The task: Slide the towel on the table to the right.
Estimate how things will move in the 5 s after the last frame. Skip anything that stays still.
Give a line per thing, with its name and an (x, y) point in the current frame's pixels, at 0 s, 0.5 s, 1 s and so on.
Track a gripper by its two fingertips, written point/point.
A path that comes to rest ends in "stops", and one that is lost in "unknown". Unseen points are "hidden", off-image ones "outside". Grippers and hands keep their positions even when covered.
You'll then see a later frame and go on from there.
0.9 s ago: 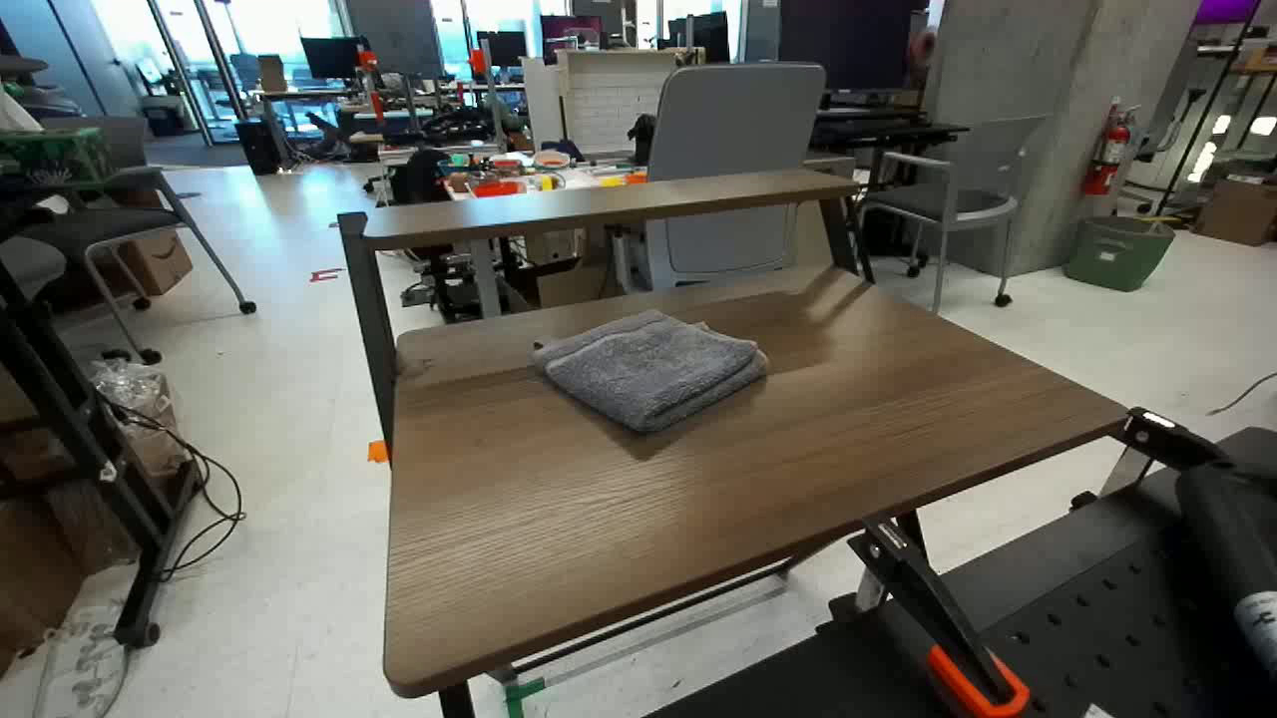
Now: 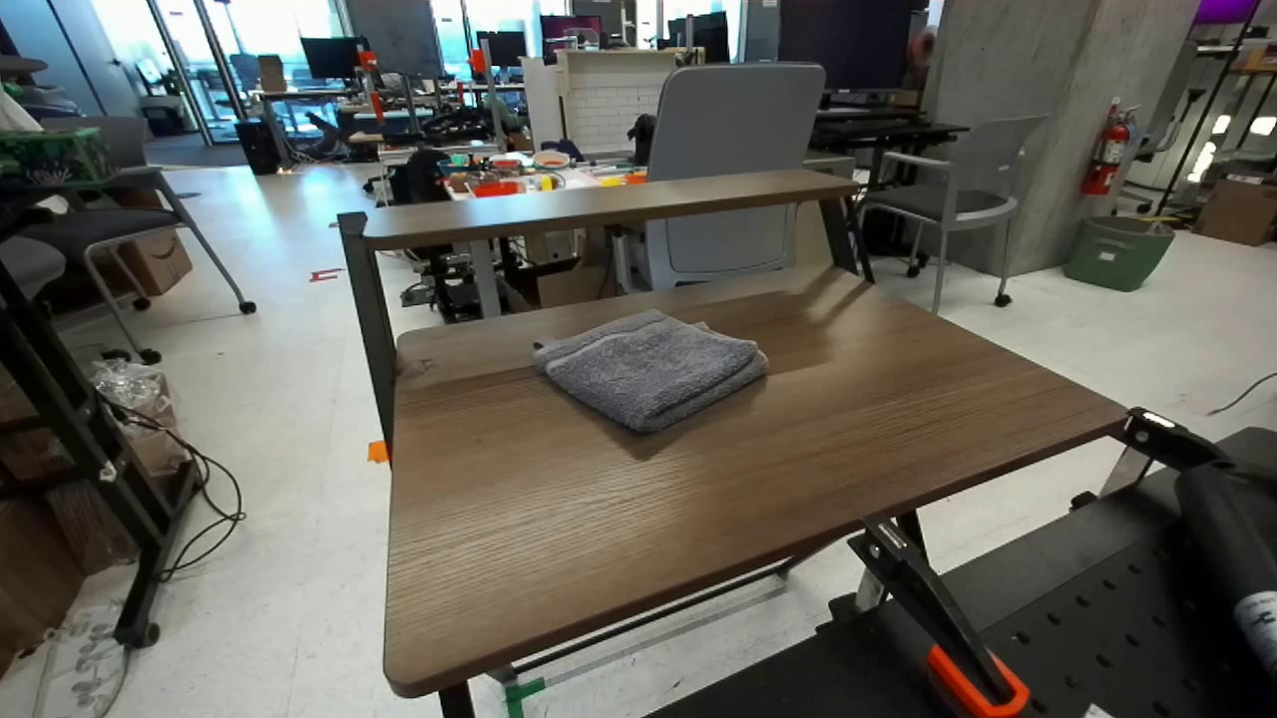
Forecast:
folded gray towel: (652, 369) (652, 369) (652, 369) (652, 369) (652, 369) (652, 369) (652, 369) (654, 369) (673, 373) (692, 377) (719, 382)
gripper: outside outside (806, 112)/(657, 107) (725, 194)/(604, 203) (698, 265)/(596, 272) (692, 306)/(600, 312) (677, 322)/(591, 328) (664, 344)/(582, 351) (663, 362)/(582, 369) (672, 367)/(590, 374) (732, 377)/(648, 376)

